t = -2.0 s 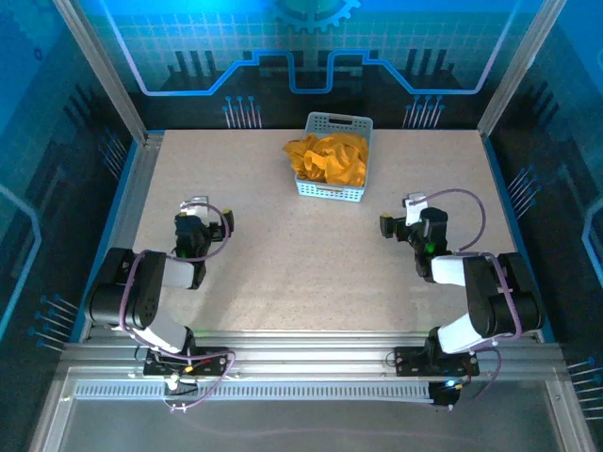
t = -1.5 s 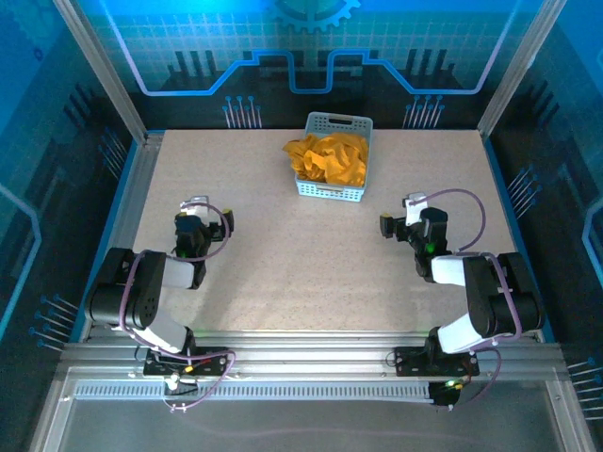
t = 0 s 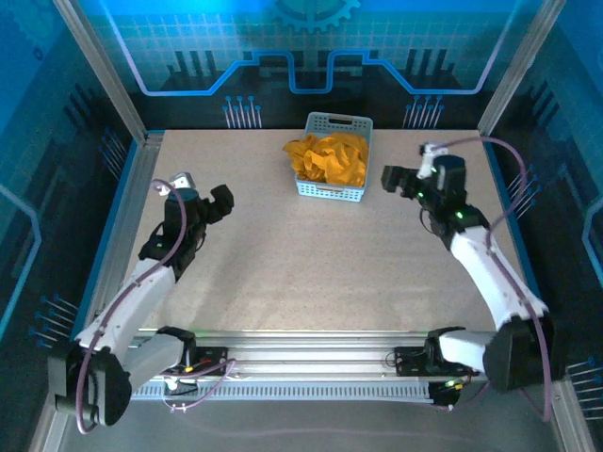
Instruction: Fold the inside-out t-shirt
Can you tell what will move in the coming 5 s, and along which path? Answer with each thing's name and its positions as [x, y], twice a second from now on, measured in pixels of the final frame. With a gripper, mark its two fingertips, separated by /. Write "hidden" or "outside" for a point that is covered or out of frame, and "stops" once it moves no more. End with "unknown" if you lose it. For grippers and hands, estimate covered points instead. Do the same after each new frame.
orange t-shirt: [329, 158] [329, 158] [335, 159] [394, 167] [427, 168] [431, 157] [393, 139] [287, 206] [285, 238] [279, 210] [262, 139]
light blue plastic basket: [334, 157] [334, 157] [341, 157] [401, 166] [436, 167] [445, 166] stops
robot's left gripper: [192, 204]/[222, 190] [214, 213]/[242, 200] [216, 215]/[244, 203] [214, 216]/[243, 204] [211, 216]/[239, 204] [207, 219]/[236, 207] [200, 214]/[230, 201] [197, 219]/[228, 205] [230, 238]/[259, 227] [254, 240]/[261, 238] [238, 136]/[238, 136]
robot's right gripper: [390, 169]/[423, 172] [320, 156]/[351, 153] [315, 170]/[342, 166] [385, 179]/[399, 181] [426, 174]/[436, 178] [438, 156]/[440, 157] [375, 98]/[378, 97] [307, 179]/[327, 170] [317, 227]/[343, 220] [309, 212]/[321, 210] [310, 129]/[311, 129]

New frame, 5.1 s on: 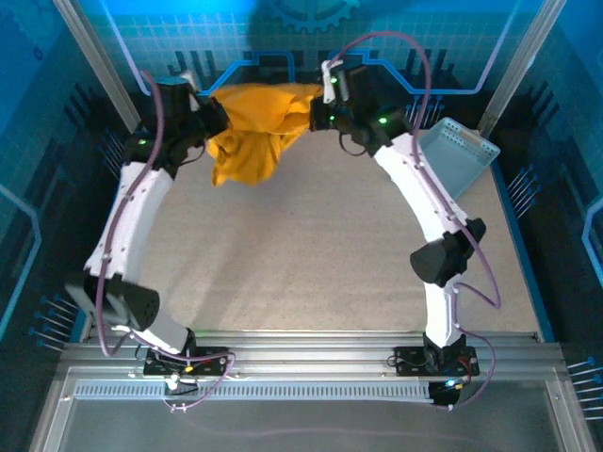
orange t-shirt: [258, 125] [294, 219] [296, 223] [296, 222] [296, 201] [296, 145] [304, 186] [313, 227] [313, 227] [298, 244] [294, 254]
robot's left gripper: [223, 114]/[223, 114] [258, 231]/[269, 227] [236, 211]/[261, 200] [261, 212]/[272, 208] [270, 171]/[270, 171] [240, 127]/[240, 127] [259, 258]/[267, 255] [265, 181]/[291, 173] [279, 191]/[281, 191] [237, 203]/[237, 203] [237, 224]/[237, 224]
robot's right gripper: [315, 109]/[316, 108] [340, 217]/[352, 216] [326, 193]/[354, 191] [328, 197]/[344, 196] [328, 160]/[329, 159] [350, 112]/[350, 112] [350, 258]/[363, 256] [343, 192]/[367, 193] [334, 202]/[356, 203] [346, 247]/[365, 248] [327, 185]/[351, 186]

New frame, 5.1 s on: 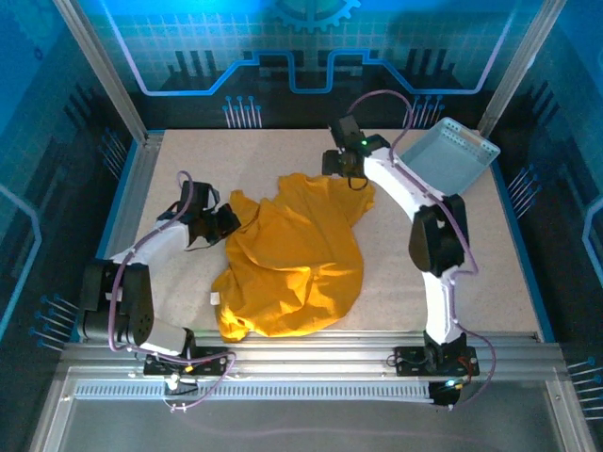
orange t-shirt: [293, 256] [289, 235] [286, 214] [287, 203] [302, 228] [302, 228] [302, 228] [302, 228] [302, 222] [309, 188] [320, 190]
robot's left gripper: [237, 225]/[238, 225] [238, 227]/[238, 227] [231, 194]/[231, 194] [274, 203]/[275, 203] [242, 237]/[261, 228] [242, 234]/[259, 225] [240, 220]/[257, 211] [245, 223]/[251, 220] [246, 218]/[246, 218] [169, 128]/[169, 128] [73, 108]/[73, 108]
robot's right gripper: [330, 169]/[353, 170] [348, 188]/[369, 187] [357, 182]/[358, 182] [398, 161]/[399, 161] [399, 227]/[400, 227] [399, 224]/[400, 224] [400, 224]/[401, 224] [401, 223]/[401, 224] [402, 217]/[402, 217] [441, 140]/[442, 140] [531, 84]/[532, 85]

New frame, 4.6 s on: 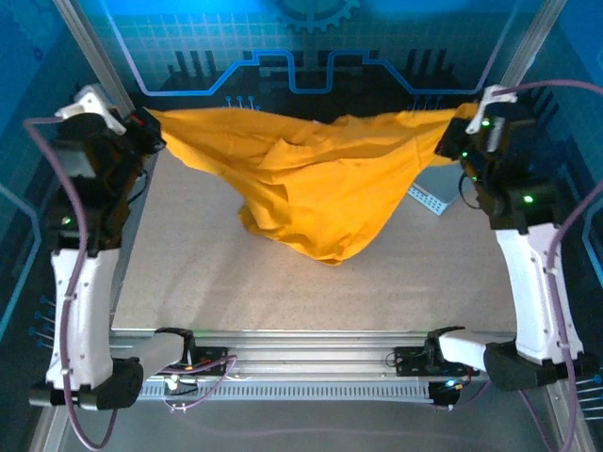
orange t-shirt: [318, 171] [320, 195] [313, 218] [298, 228] [295, 220] stops
robot's left gripper: [148, 114]/[148, 114] [63, 107]/[63, 107] [154, 117]/[154, 117] [169, 144]/[188, 131] [195, 206]/[219, 189] [231, 270]/[255, 260] [246, 286]/[270, 276] [238, 262]/[268, 257] [227, 267]/[258, 262] [227, 272]/[258, 267] [251, 270]/[282, 274]
robot's right gripper: [456, 124]/[457, 124] [543, 84]/[544, 84] [423, 109]/[424, 109] [376, 124]/[400, 129] [354, 195]/[383, 195] [350, 265]/[374, 267] [363, 235]/[385, 240] [338, 258]/[364, 254] [327, 288]/[350, 290] [322, 287]/[337, 289] [332, 271]/[332, 271]

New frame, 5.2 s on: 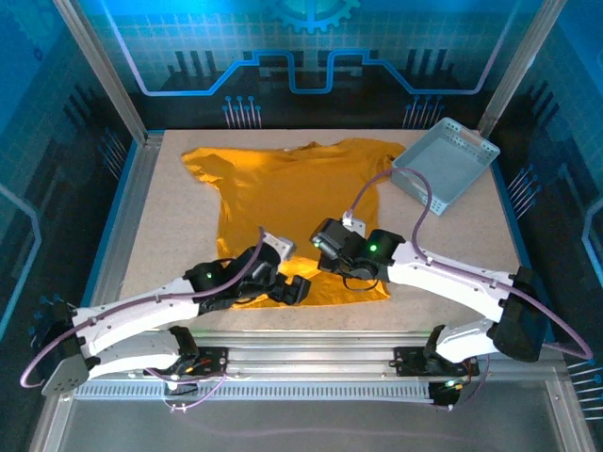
orange t-shirt: [299, 219] [299, 219] [302, 218] [305, 218] [305, 217] [303, 216] [298, 217] [293, 217] [287, 219] [288, 226] [298, 225]
robot's left gripper: [276, 267]/[305, 282] [287, 254]/[312, 268] [301, 233]/[302, 233] [306, 227]/[306, 228] [300, 228]/[301, 228] [318, 215]/[318, 215] [328, 211]/[329, 211] [331, 196]/[331, 197] [327, 182]/[328, 182] [257, 151]/[258, 151] [244, 201]/[245, 201]
robot's right gripper: [333, 258]/[334, 259] [333, 255]/[334, 255] [323, 268]/[342, 265] [294, 299]/[309, 284] [297, 269]/[313, 257] [294, 229]/[314, 222] [294, 195]/[318, 195] [291, 202]/[317, 203] [301, 214]/[311, 215] [311, 218]/[312, 218] [297, 198]/[298, 198]

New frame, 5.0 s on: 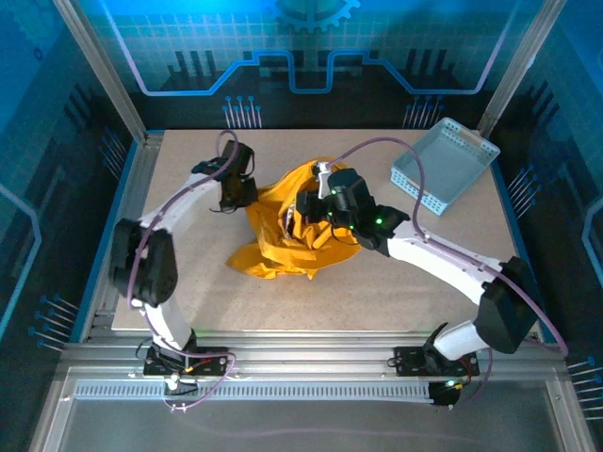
orange t-shirt: [298, 225] [291, 241] [291, 247] [292, 216] [295, 240] [286, 237] [289, 234] [294, 232] [301, 234] [310, 238] [318, 242]
robot's left gripper: [244, 200]/[244, 200] [241, 217]/[256, 212] [273, 233]/[290, 233] [231, 196]/[231, 196] [249, 233]/[250, 233] [259, 217]/[260, 217] [262, 218]/[262, 218] [257, 214]/[257, 214] [255, 203]/[275, 200] [282, 239]/[309, 249] [294, 222]/[294, 222]
robot's right gripper: [297, 198]/[298, 198] [293, 211]/[293, 211] [296, 207]/[296, 207] [368, 197]/[368, 197] [372, 237]/[388, 240] [303, 255]/[322, 247] [303, 241]/[318, 236] [312, 225]/[313, 225] [343, 207]/[344, 207] [338, 213]/[338, 213] [348, 215]/[349, 215]

